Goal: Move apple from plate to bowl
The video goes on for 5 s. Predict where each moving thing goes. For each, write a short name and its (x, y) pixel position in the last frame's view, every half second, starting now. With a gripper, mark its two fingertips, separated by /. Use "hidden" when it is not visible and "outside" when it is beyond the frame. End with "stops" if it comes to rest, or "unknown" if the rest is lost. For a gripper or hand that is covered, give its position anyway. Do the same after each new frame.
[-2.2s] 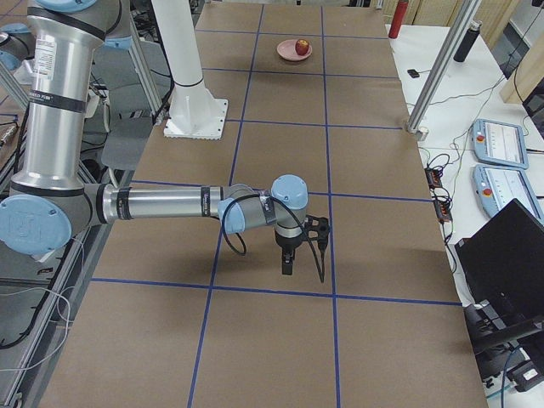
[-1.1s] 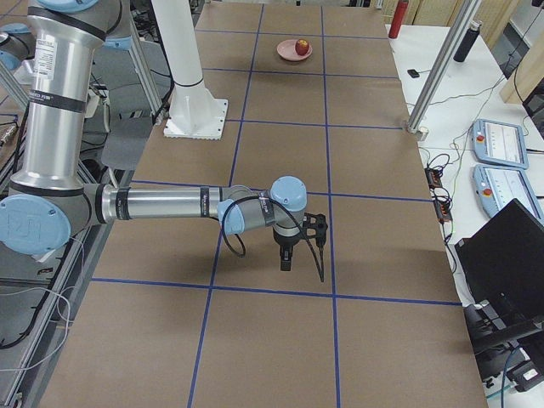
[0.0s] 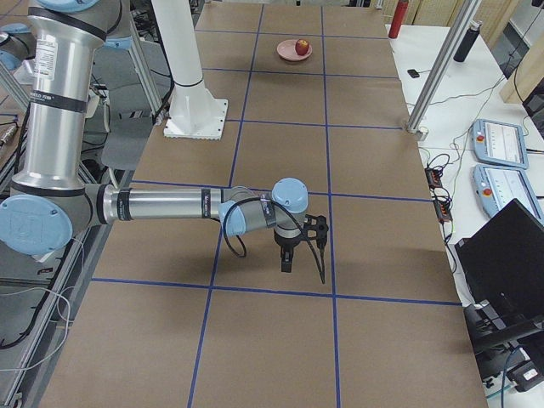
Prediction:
pink bowl: hidden hidden hidden (286, 211) (286, 211) (286, 211) (286, 211) (286, 208) (290, 190) (299, 157) (308, 124)
robot's right gripper: (287, 241)/(286, 267) (287, 238)/(286, 265) (288, 231)/(288, 257) (289, 221)/(291, 247) (292, 212)/(294, 236) (291, 208)/(293, 230) (291, 215)/(294, 232) (291, 218)/(291, 219) (294, 198)/(294, 199) (299, 157)/(299, 158) (304, 120)/(304, 121)

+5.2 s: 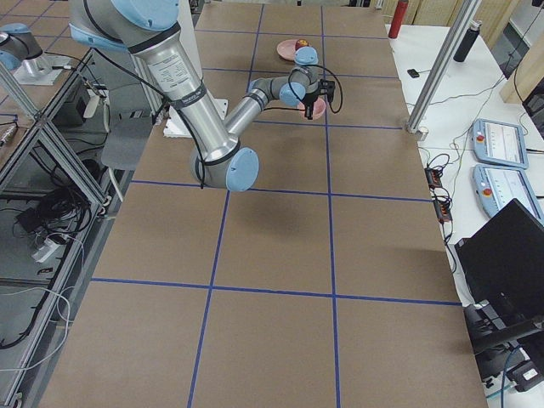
pink bowl: (312, 108) (315, 111) (317, 115) stops
robot's left gripper: outside/(300, 4) outside/(300, 4) outside/(300, 4) outside/(300, 4) outside/(300, 4) outside/(300, 4) (306, 2)/(304, 9) (309, 13)/(308, 20) (308, 18)/(307, 25) (307, 23)/(306, 30) (307, 29)/(305, 37)
robot's right gripper: (309, 118)/(309, 119) (315, 122)/(315, 123) (318, 125)/(317, 125) (318, 126)/(318, 127) (319, 119)/(318, 128) (321, 126)/(319, 144) (305, 189)/(309, 211) (294, 213)/(299, 238) (289, 208)/(293, 234) (288, 208)/(292, 234) (300, 200)/(305, 226)

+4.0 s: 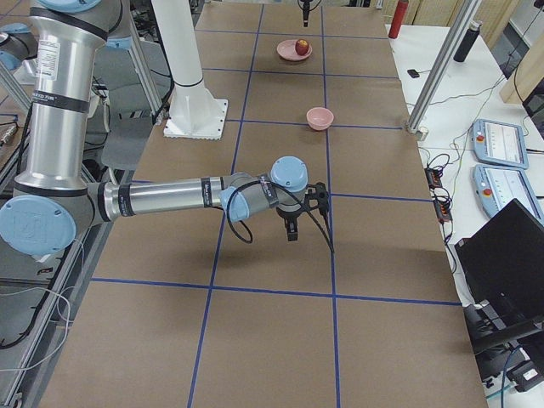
red apple: (302, 47) (302, 47) (302, 47) (302, 47) (302, 47) (302, 47) (305, 44) (310, 52) (316, 71) (321, 90) (321, 107)
robot's left gripper: (308, 18)/(307, 25) (307, 23)/(306, 31) (307, 30)/(305, 38) (305, 36)/(303, 44) (303, 40)/(301, 49) (304, 42)/(302, 50) (304, 43)/(302, 51) (314, 37)/(314, 44) (317, 56)/(316, 65) (321, 81)/(322, 92) (321, 101)/(323, 113)
robot's right gripper: (289, 208)/(292, 234) (289, 207)/(293, 234) (300, 200)/(305, 226) stops

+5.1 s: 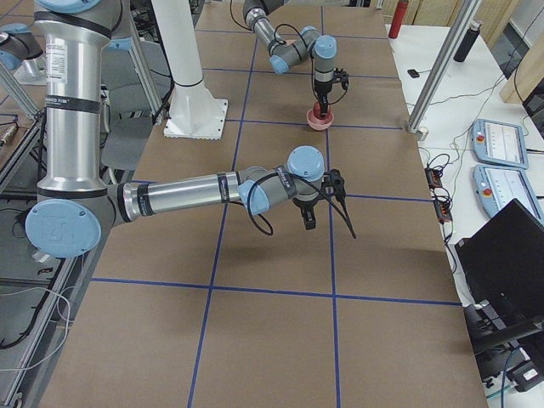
robot's left gripper: (321, 104)/(323, 115) (321, 107)/(323, 118) (319, 107)/(322, 120) (321, 103)/(324, 114) (315, 66)/(315, 76) (310, 23)/(305, 33) (312, 2)/(307, 11) (309, 1)/(305, 9) (307, 3)/(304, 10) (307, 3)/(305, 10) outside/(304, 5)
robot's right gripper: (302, 197)/(308, 223) (302, 196)/(308, 222) (302, 196)/(307, 222) (302, 197)/(307, 223) (302, 199)/(308, 224) (303, 214)/(308, 239) (298, 219)/(303, 244) (303, 216)/(310, 241) (289, 223)/(294, 249) (281, 227)/(284, 253) (281, 227)/(284, 253)

